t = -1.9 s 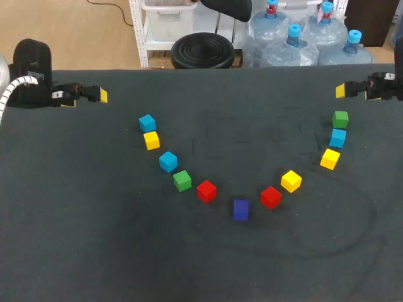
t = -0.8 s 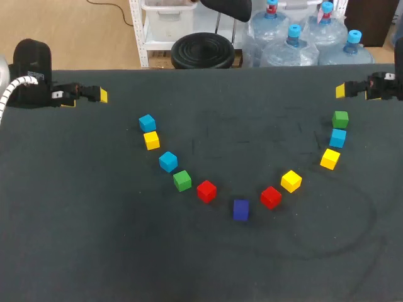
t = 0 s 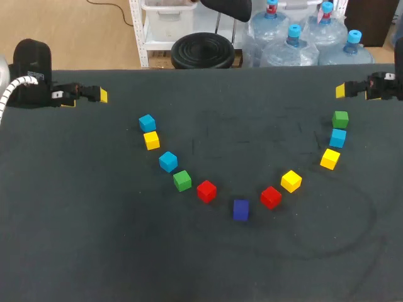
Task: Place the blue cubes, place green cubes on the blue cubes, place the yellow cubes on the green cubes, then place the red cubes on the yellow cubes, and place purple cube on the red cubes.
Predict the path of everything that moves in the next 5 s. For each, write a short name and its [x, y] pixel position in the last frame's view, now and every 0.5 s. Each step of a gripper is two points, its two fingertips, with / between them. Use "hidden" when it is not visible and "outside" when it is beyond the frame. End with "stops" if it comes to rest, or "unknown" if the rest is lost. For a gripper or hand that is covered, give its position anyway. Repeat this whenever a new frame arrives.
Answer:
light blue cube: [338, 138] [338, 138] [338, 138] [338, 138] [338, 138] [338, 138] [337, 137] [333, 131] [329, 125] [298, 115] [276, 129]
robot's right gripper: [339, 95]/[367, 97] [339, 95]/[367, 97] [355, 97]/[384, 100] [341, 102]/[368, 91] [348, 131]/[362, 108] [342, 140]/[341, 112] [341, 145]/[335, 119] [340, 145]/[338, 133] [331, 135]/[330, 126] [302, 124]/[301, 115] [279, 137]/[277, 129]

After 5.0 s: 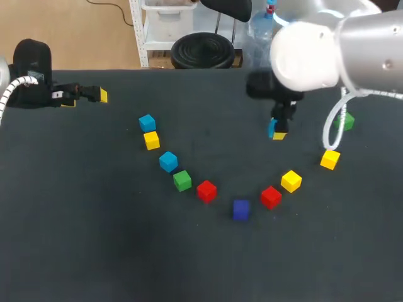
light blue cube: [276, 129] [271, 136] [265, 144] [264, 147] stops
robot's right gripper: [279, 137]/[277, 129] [267, 147]/[265, 139] [267, 153]/[265, 145] [267, 158]/[264, 146] [265, 144]/[263, 120] [272, 150]/[267, 128] [269, 152]/[265, 135] [270, 150]/[268, 143] [270, 155]/[268, 146] [272, 157]/[269, 137] [271, 158]/[268, 139]

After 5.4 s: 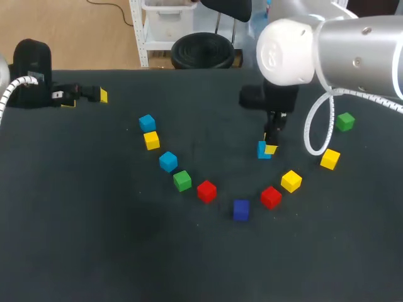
robot's left gripper: [74, 103]/[103, 99] [74, 103]/[103, 99] [74, 103]/[103, 99] [74, 103]/[103, 99] [74, 103]/[103, 99] [74, 103]/[103, 99] [74, 103]/[103, 99] [74, 103]/[103, 99] [74, 103]/[103, 99] [81, 92]/[111, 96] [105, 83]/[129, 101]
robot's right gripper: [270, 152]/[269, 145] [271, 155]/[269, 144] [270, 154]/[269, 145] [271, 156]/[269, 145] [269, 151]/[268, 132] [278, 109]/[281, 91] [309, 68]/[317, 50] [337, 58]/[349, 38] [340, 65]/[354, 45] stops

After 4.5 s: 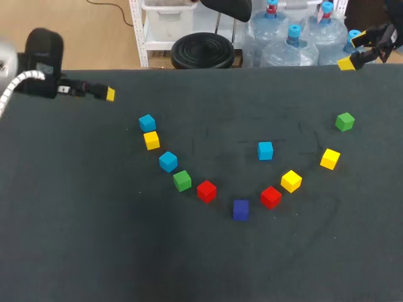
light blue cube: [147, 123] [147, 123] [147, 123] [147, 123] [147, 123] [147, 123] [147, 123] [147, 123] [151, 120] [155, 118] [189, 123]
robot's left gripper: [81, 92]/[111, 96] [105, 83]/[129, 101] [126, 87]/[137, 111] [136, 99]/[140, 121] [136, 112]/[142, 126] [129, 111]/[141, 125] [134, 110]/[148, 126] [138, 114]/[151, 128] [141, 120]/[146, 125] [144, 111]/[149, 117] [182, 113]/[183, 119]

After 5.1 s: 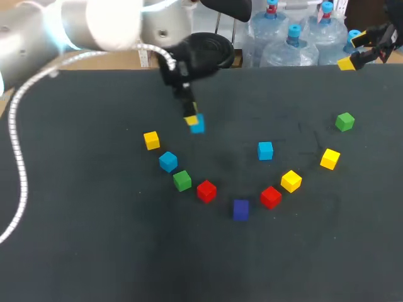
light blue cube: [197, 124] [224, 137] [240, 141] [242, 151] [246, 152] stops
robot's left gripper: [192, 114]/[192, 121] [220, 128]/[220, 135] [237, 131]/[238, 138] [239, 141]/[241, 148] [243, 143]/[245, 150] stops

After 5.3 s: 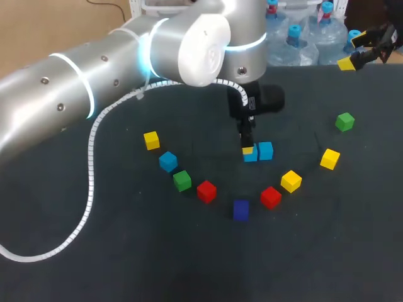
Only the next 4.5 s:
robot's left gripper: [247, 144]/[248, 151] [247, 142]/[249, 150] [247, 143]/[248, 150] [243, 133]/[246, 154] [199, 116]/[216, 134] [172, 118]/[195, 134] [146, 146]/[175, 162] [151, 146]/[177, 164] [159, 144]/[173, 154] [154, 147]/[177, 163]

